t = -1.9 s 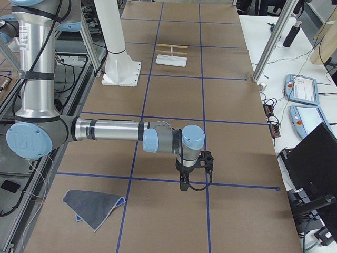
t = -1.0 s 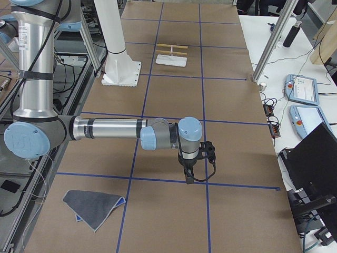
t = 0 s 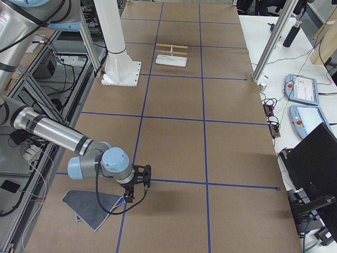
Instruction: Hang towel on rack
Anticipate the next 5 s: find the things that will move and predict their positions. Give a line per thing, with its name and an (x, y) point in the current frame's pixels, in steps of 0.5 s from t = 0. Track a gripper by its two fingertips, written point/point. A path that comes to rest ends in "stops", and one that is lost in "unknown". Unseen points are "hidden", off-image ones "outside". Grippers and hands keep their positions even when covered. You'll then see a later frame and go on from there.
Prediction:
grey towel with blue underside: (93, 207) (93, 207) (93, 207) (93, 207) (92, 208) (96, 206) (112, 197) (152, 172) (193, 146) (204, 109) (202, 81)
robot's right gripper: (134, 179)/(132, 198) (113, 195)/(109, 214) (116, 196)/(113, 215) (122, 192)/(119, 209) (120, 194)/(118, 210) (120, 201)/(119, 201) (132, 190)/(132, 191) (165, 171)/(165, 172) (199, 135)/(199, 135) (214, 89)/(214, 90) (209, 61)/(209, 61)

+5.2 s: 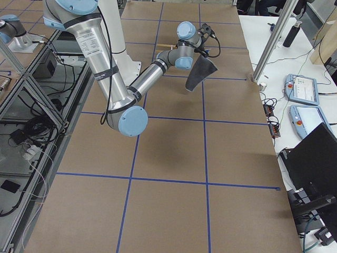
grey towel with blue underside: (200, 72) (195, 62) (190, 54) (188, 54) stops
robot's left gripper: outside/(204, 2) (205, 12)/(208, 12) (199, 25)/(204, 24) (194, 32)/(199, 31) (192, 35)/(196, 34) (190, 38)/(193, 38) (191, 39)/(191, 39) (191, 39)/(191, 39) (191, 39)/(191, 39) (191, 38)/(191, 38) (188, 35)/(188, 35)
robot's right gripper: (204, 53)/(204, 54) (195, 40)/(195, 40) (193, 35)/(193, 36) (190, 36)/(190, 36) (187, 36)/(188, 37) (187, 37)/(188, 37) (187, 37)/(188, 37) (188, 37)/(188, 37) (185, 31)/(190, 37) (188, 32)/(194, 43) (201, 47)/(206, 58)

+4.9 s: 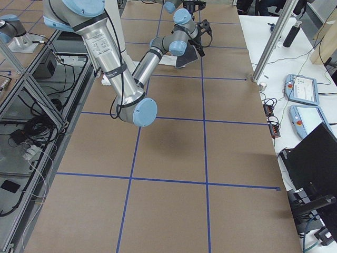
grey towel with blue underside: (187, 53) (184, 51) (181, 50) (179, 48) (180, 47) (180, 49) stops
robot's left gripper: (189, 35)/(189, 35) (182, 33)/(182, 33) (180, 32)/(180, 32) (180, 32)/(180, 32) (182, 34)/(182, 34) (185, 35)/(185, 36) (192, 27)/(191, 30) (199, 6)/(196, 11) outside outside outside
robot's right gripper: (199, 45)/(204, 56) (211, 66)/(215, 78) (217, 91)/(223, 103) (218, 118)/(228, 130) (217, 134)/(228, 147) (214, 142)/(223, 157) (204, 158)/(211, 174) (195, 170)/(200, 188) stops

